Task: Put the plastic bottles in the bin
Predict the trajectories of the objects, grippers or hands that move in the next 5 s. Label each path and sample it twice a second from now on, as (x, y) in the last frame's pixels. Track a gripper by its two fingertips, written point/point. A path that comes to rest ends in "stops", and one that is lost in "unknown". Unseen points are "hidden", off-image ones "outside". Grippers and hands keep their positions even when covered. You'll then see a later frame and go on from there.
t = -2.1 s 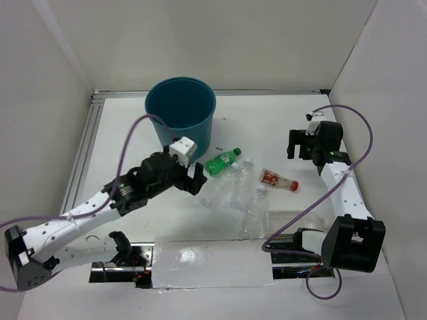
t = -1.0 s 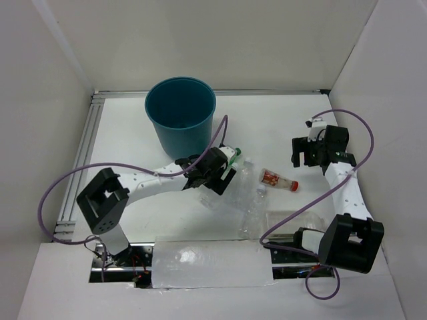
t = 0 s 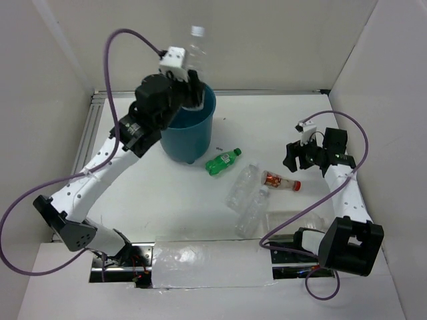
clear plastic bottle: (252, 213) (252, 213) (251, 216) (250, 217) (250, 215) (248, 214) (241, 196) (210, 97) (184, 105) (191, 112) (191, 112)
small red-capped bottle: (280, 181) (280, 181) (280, 185) (278, 141) (205, 76) (178, 92) hidden hidden hidden hidden hidden
robot's left gripper: (191, 82)/(206, 85) (166, 96)/(190, 98) (198, 126)/(214, 136) (230, 205)/(243, 223) (236, 208)/(248, 226) (231, 213)/(242, 229) (232, 208)/(240, 219) (191, 104)/(206, 107) (165, 99)/(189, 100) (190, 127)/(213, 138) (236, 203)/(243, 224)
robot's right gripper: (284, 162)/(298, 155) (277, 171)/(292, 159) (272, 194)/(280, 183) (272, 154)/(279, 144) (204, 83)/(208, 70) (182, 97)/(186, 79) (294, 99)/(299, 96) (286, 179)/(292, 162) (277, 199)/(277, 178) (270, 218)/(265, 195) (278, 163)/(291, 154)

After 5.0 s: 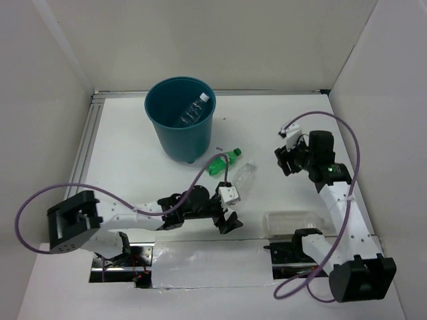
large clear square bottle: (296, 223) (296, 223) (297, 222) (300, 224) (302, 225) (301, 221) (288, 191) (246, 160) (213, 120) (172, 83) (176, 90)
robot's left gripper: (236, 203)/(243, 224) (265, 213)/(268, 236) (271, 206)/(275, 230) (276, 209)/(280, 232) (276, 212)/(279, 236) (275, 212)/(278, 234) (262, 186)/(271, 208) (217, 165)/(230, 183) (183, 126)/(204, 140) (152, 101)/(176, 107) (155, 102)/(179, 107)
robot's right gripper: (278, 163)/(291, 154) (286, 156)/(305, 150) (283, 157)/(301, 150) (283, 157)/(301, 149) (282, 158)/(300, 151) (281, 159)/(299, 152) (281, 150)/(300, 144) (284, 130)/(304, 126) (294, 126)/(305, 125) (279, 142)/(298, 135) (270, 158)/(284, 145)

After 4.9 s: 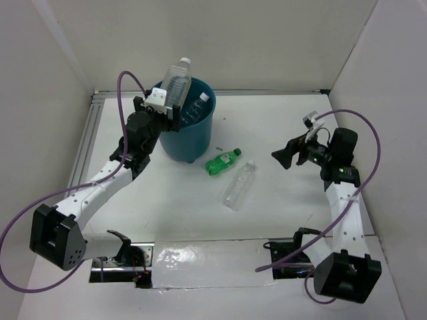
clear plastic bottle: (239, 185) (239, 185) (239, 185) (239, 185) (252, 197) (258, 211) (263, 223) (265, 229) (266, 212) (215, 128) (169, 96)
clear plastic bottle: (191, 112) (194, 117) (196, 120) (196, 120) (196, 120) (196, 120) (196, 120) (196, 120) (196, 120) hidden (196, 120)
large clear square bottle: (175, 87) (178, 100) (180, 109) stops
green soda bottle: (222, 162) (222, 162) (222, 162) (221, 164) (231, 157) (193, 114) (183, 105) (191, 117) stops
robot's left gripper: (155, 104)/(179, 110) (154, 99)/(179, 107) (159, 129)/(180, 140) (172, 191)/(191, 200) (194, 196)/(212, 208) (214, 193)/(230, 208) (227, 191)/(239, 211) (250, 217)/(248, 241) (249, 217)/(249, 232) (206, 143)/(218, 155) (161, 113)/(177, 118)
robot's right gripper: (273, 152)/(289, 141) (262, 164)/(271, 148) (240, 171)/(240, 148) (218, 165)/(211, 150) (231, 163)/(228, 151) (198, 88)/(199, 72) (180, 103)/(183, 79) (273, 98)/(288, 84) (280, 123)/(294, 111) (296, 131)/(296, 130) (293, 136)/(295, 135)

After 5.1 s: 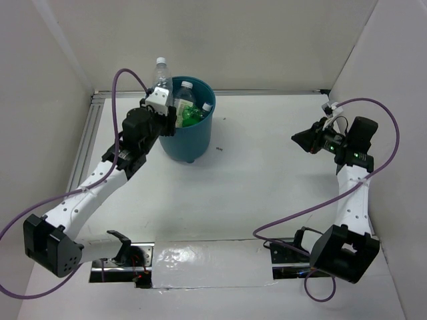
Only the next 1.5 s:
clear plastic bottle: (161, 92) (168, 96) (171, 101) (163, 105)
robot's left gripper: (161, 111)/(176, 116) (163, 114)/(183, 121) (161, 115)/(184, 124) (157, 143)/(177, 159)
robot's right gripper: (292, 136)/(295, 135) (288, 140)/(296, 135) (285, 143)/(300, 133) (293, 138)/(312, 136)

